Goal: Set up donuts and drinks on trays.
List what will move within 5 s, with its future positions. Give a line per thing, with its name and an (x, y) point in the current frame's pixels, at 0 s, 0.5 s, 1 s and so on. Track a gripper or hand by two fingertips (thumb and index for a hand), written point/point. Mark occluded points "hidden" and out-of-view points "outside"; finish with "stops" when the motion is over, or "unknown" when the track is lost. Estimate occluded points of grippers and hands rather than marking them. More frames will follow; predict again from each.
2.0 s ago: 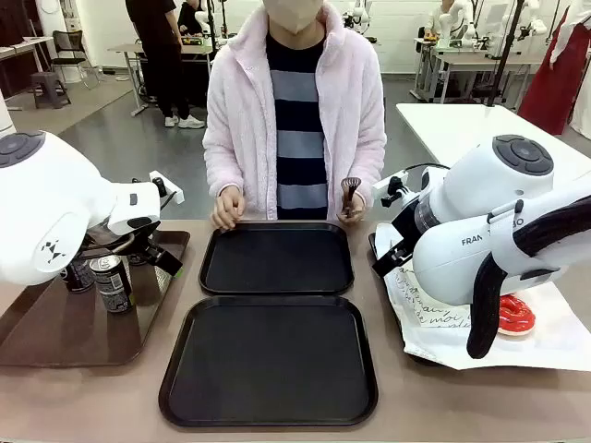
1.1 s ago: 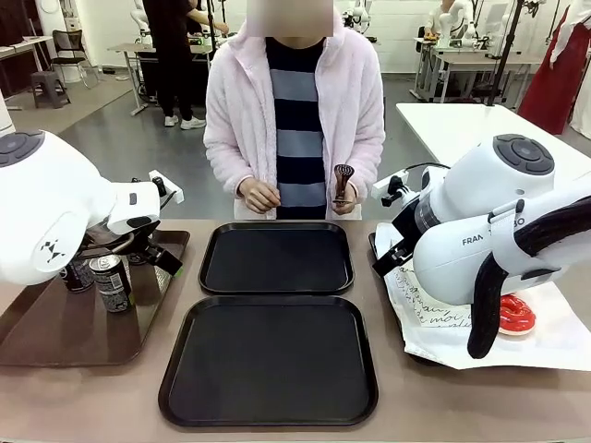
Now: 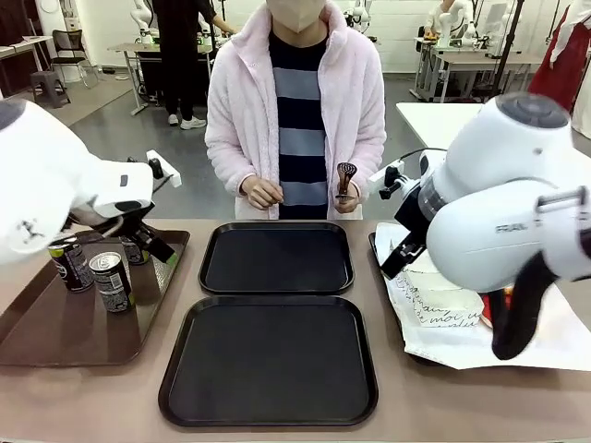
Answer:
chocolate glazed donut: hidden (475, 253) (475, 253) (475, 253) (475, 253) (475, 253) (475, 253) (474, 253) (475, 230) (449, 194) (429, 172)
white paper holder with script: (417, 256) (417, 256) (417, 256) (417, 256) (417, 256) (417, 256) (417, 256) (417, 256) (417, 256) (417, 256) (385, 230)
metal serving tongs: (345, 183) (343, 186) (340, 188) (340, 189) (340, 189) (362, 189) (477, 191) (506, 219) (500, 208) (447, 194) (419, 184)
hand on the left: (281, 192)/(282, 200) (280, 193)/(281, 201) (279, 192)/(280, 200) (279, 193)/(280, 201) (279, 193)/(280, 201) (277, 193)/(278, 201) (283, 192)/(284, 201) (284, 191)/(283, 199) (286, 192)/(286, 200) (361, 226)/(367, 231) (360, 219)/(363, 228)
hand on the right: (344, 197)/(335, 202) (342, 199)/(333, 205) (340, 201)/(332, 207) (340, 201)/(332, 207) (340, 201)/(332, 207) (372, 190)/(370, 203) (480, 176)/(494, 191) (511, 199)/(525, 217) (506, 188)/(522, 199) (442, 190)/(445, 201) (411, 187)/(410, 198)
robot's left gripper: (170, 259)/(142, 234) (110, 274)/(93, 238) (85, 283)/(70, 244) (76, 270)/(63, 250) (17, 227)/(20, 239) outside outside outside outside outside outside
robot's right gripper: (419, 249)/(389, 276) (493, 266)/(465, 307) (508, 267)/(480, 310) (528, 259)/(498, 279) outside outside outside outside stops

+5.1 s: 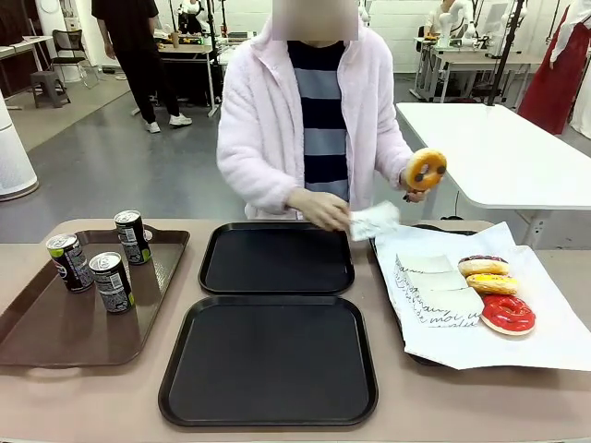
black and green drink can: (112, 282) (112, 282) (112, 282) (112, 282) (112, 282) (112, 282) (112, 282) (112, 282) (110, 284) (107, 280) (106, 257)
chocolate glazed donut: (426, 170) (315, 172) (286, 198) (289, 221) (318, 323) (331, 372) stops
white paper holder with script: (374, 221) (286, 214) (285, 214) (288, 239) (316, 340) (330, 381) stops
metal serving tongs: (417, 182) (340, 175) (323, 187) (356, 178) (370, 179) (363, 182) (332, 189) (318, 190) (351, 189) (411, 196) (486, 230)
hand on the left: (350, 212)/(351, 223) (270, 196)/(268, 209) (266, 192)/(267, 205) (267, 216)/(268, 230) (291, 307)/(284, 334) (274, 288)/(267, 311) (223, 197)/(225, 204) (215, 192)/(219, 201) (223, 193)/(227, 201) (237, 194)/(241, 202) (249, 191)/(253, 199)
hand on the right: (409, 186)/(409, 197) (357, 173)/(356, 187) (338, 178)/(336, 189) (354, 185)/(346, 197) (360, 179)/(354, 191) (354, 181)/(348, 193) (330, 191)/(321, 201) (317, 192)/(308, 202) (347, 191)/(343, 202) (402, 195)/(408, 208) (476, 218)/(498, 228)
robot's left gripper: outside (49, 186)/(9, 189) (98, 231)/(54, 231) (112, 240)/(69, 240) (110, 242)/(67, 242) (124, 249)/(77, 247) (126, 267)/(77, 265) (130, 275)/(83, 274) (117, 276)/(101, 275) (113, 280)/(101, 280) (126, 257)/(96, 257)

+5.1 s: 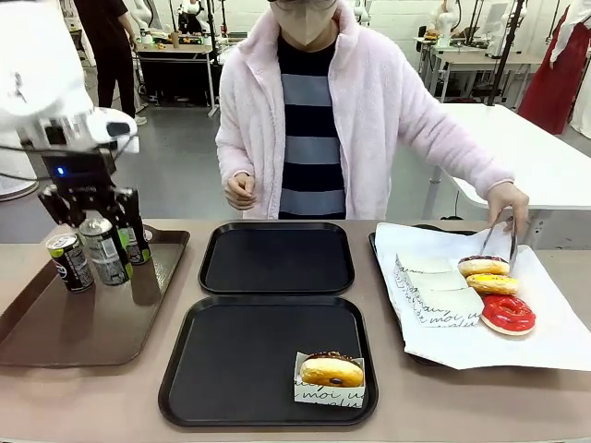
black and green drink can: (105, 252) (98, 242) (116, 245) (191, 283) (237, 309) (237, 315) stops
dark glazed donut with sprinkles: (483, 268) (485, 234) (470, 204) (442, 187) (397, 170) (333, 169) (304, 194) (313, 221) (321, 248) (323, 261) (322, 261)
white paper holder with script: (426, 271) (426, 271) (426, 271) (378, 238) (329, 214) (296, 206) (299, 215) (308, 237) (318, 259) (322, 269) (320, 269)
metal serving tongs: (501, 237) (487, 218) (457, 199) (435, 184) (403, 171) (361, 170) (344, 176) (356, 173) (368, 170) (366, 170) (346, 174)
hand on the left: (251, 190)/(255, 198) (290, 201)/(291, 210) (383, 235)/(385, 252) (350, 217)/(352, 230) (309, 200)/(310, 212) (276, 189)/(275, 201) (279, 194)/(278, 207) (290, 216)/(288, 230) (300, 238)/(298, 254) (284, 232)/(280, 243) (247, 198)/(242, 203)
hand on the right: (490, 222)/(516, 233) (477, 209)/(496, 213) (446, 196)/(461, 197) (425, 183)/(435, 190) (403, 172)/(405, 183) (375, 168)/(372, 181) (357, 172)/(354, 184) (361, 174)/(356, 186) (365, 175)/(357, 188) (361, 180)/(353, 191) (344, 188)/(334, 196)
robot's left gripper: (124, 247)/(93, 246) (112, 230)/(80, 227) (136, 238)/(105, 234) (224, 279)/(198, 270) (257, 309)/(233, 297) (253, 318)/(232, 302) (257, 324)/(226, 300) (259, 322)/(226, 296) (248, 295)/(212, 270) (233, 264)/(194, 242) (233, 265)/(194, 243)

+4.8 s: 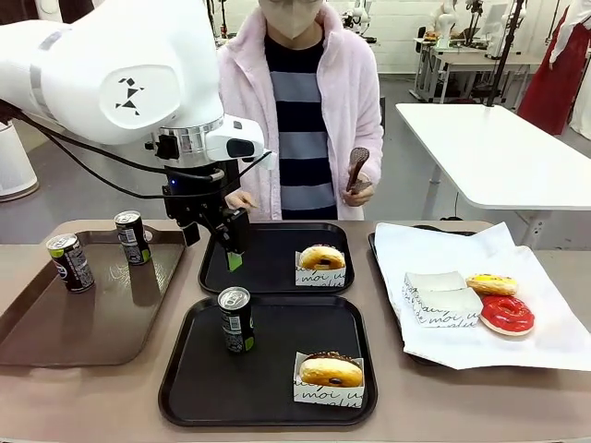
yellow glazed donut: (492, 285) (492, 285) (492, 285) (492, 285) (492, 285) (492, 285) (492, 279) (489, 247) (445, 216) (429, 201) (434, 195)
metal serving tongs: (356, 171) (330, 178) (324, 177) (338, 187) (415, 206) (483, 234) (521, 253) (496, 227) (436, 206) (420, 196) (421, 196)
hand on the left: (256, 204)/(249, 209) (233, 189)/(230, 196) (232, 193)/(229, 200) (235, 195)/(231, 202) (245, 194)/(241, 201) (253, 193)/(249, 199) (258, 191)/(254, 198) (262, 192)/(259, 198) (318, 197)/(313, 204) (400, 270)/(410, 274) (404, 274)/(416, 273)
hand on the right: (354, 186)/(344, 194) (329, 191)/(319, 198) (324, 190)/(316, 197) (337, 192)/(328, 201) (408, 201)/(419, 212) (476, 219)/(500, 230) (514, 234)/(542, 244) (486, 221)/(506, 224) (425, 202)/(438, 205) (410, 193)/(419, 198) (411, 191)/(418, 198)
robot's left gripper: (234, 266)/(196, 244) (190, 238)/(149, 225) (94, 230)/(45, 226) (75, 228)/(20, 228) (76, 230)/(23, 229) (75, 228)/(22, 230) (83, 233)/(35, 237) (87, 243)/(40, 247) (91, 249)/(45, 256) (91, 258)/(52, 264) (88, 260)/(59, 263)

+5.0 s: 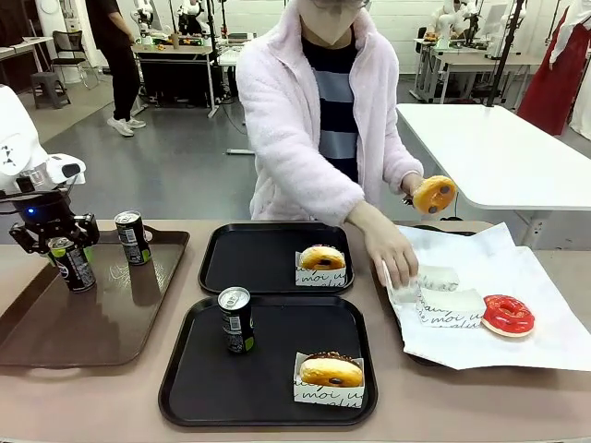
black and green drink can: (72, 264) (68, 258) (30, 205) (35, 204) (114, 202) (114, 242) (50, 299) (32, 307) (70, 288) (162, 239) (173, 232)
yellow glazed donut: (434, 195) (407, 186) (331, 165) (274, 183) (274, 195) (309, 261) (320, 317) stops
white paper holder with script: (428, 281) (310, 194) (271, 200) (273, 204) (277, 205) (311, 273) (320, 324) stops
metal serving tongs: (421, 196) (401, 185) (347, 177) (309, 176) (320, 169) (349, 171) (362, 174) (352, 180) (328, 180) (334, 180) (355, 181)
hand on the left: (404, 274)/(416, 273) (286, 182)/(291, 196) (251, 182)/(252, 197) (254, 184)/(254, 198) (257, 186)/(258, 198) (286, 251)/(288, 271) (290, 285)/(288, 305) (249, 197)/(241, 202) (229, 185)/(224, 191) (239, 185)/(234, 190) (298, 220)/(298, 226)
hand on the right: (411, 191)/(418, 198) (391, 182)/(397, 191) (356, 178)/(352, 190) (323, 170)/(324, 182) (336, 173)/(335, 186) (358, 173)/(355, 186) (366, 176)/(363, 189) (356, 185)/(352, 197) (334, 184)/(330, 196) (340, 184)/(335, 196) (356, 181)/(353, 193)
robot's left gripper: (88, 260)/(59, 263) (82, 253)/(54, 256) (50, 203)/(16, 205) (55, 200)/(22, 203) (126, 198)/(97, 200) (170, 229)/(144, 228) (53, 306)/(34, 296) (45, 309)/(27, 298) (86, 280)/(67, 271) (198, 223)/(179, 215) (214, 227)/(194, 220)

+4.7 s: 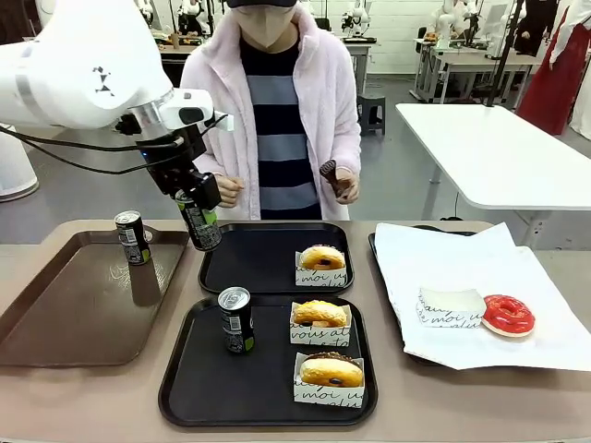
black and green drink can: (199, 220) (156, 240) (114, 261) (114, 261) (125, 255) (152, 243) (179, 231) (197, 227) (185, 240) (143, 257) (155, 251)
red glazed donut: (507, 315) (507, 315) (507, 315) (507, 315) (478, 292) (407, 234) (335, 177) (295, 162) (299, 197) (313, 234) (311, 234)
white paper holder with script: (452, 308) (452, 308) (452, 308) (344, 225) (282, 176) (286, 179) (291, 182) (292, 183) (300, 207) (313, 241) (313, 241)
metal serving tongs: (336, 180) (368, 181) (401, 183) (440, 217) (447, 225) (405, 193) (363, 161) (339, 145) (355, 141) (378, 146) (362, 155)
hand on the left: (243, 185)/(238, 189) (335, 243)/(338, 251) (428, 302)/(438, 313) (323, 219)/(331, 232) (261, 170)/(269, 184) (265, 170)/(273, 185) (269, 171)/(277, 186) (270, 171)/(278, 186) (279, 195)/(284, 209) (272, 207)/(271, 217) (236, 176)/(232, 182)
hand on the right: (342, 184)/(337, 196) (365, 180)/(363, 192) (388, 176)/(389, 188) (423, 202)/(435, 213) (433, 207)/(448, 218) (404, 183)/(413, 194) (375, 158)/(377, 169) (356, 147)/(356, 158) (363, 150)/(361, 161) (369, 157)/(365, 169) (350, 164)/(344, 176)
robot's left gripper: (212, 221)/(192, 213) (198, 236)/(179, 229) (125, 261)/(111, 252) (125, 262)/(111, 252) (125, 260)/(111, 250) (137, 255)/(121, 246) (188, 230)/(169, 223) (211, 226)/(191, 221) (215, 236)/(196, 231) (126, 271)/(110, 262) (167, 248)/(149, 242)

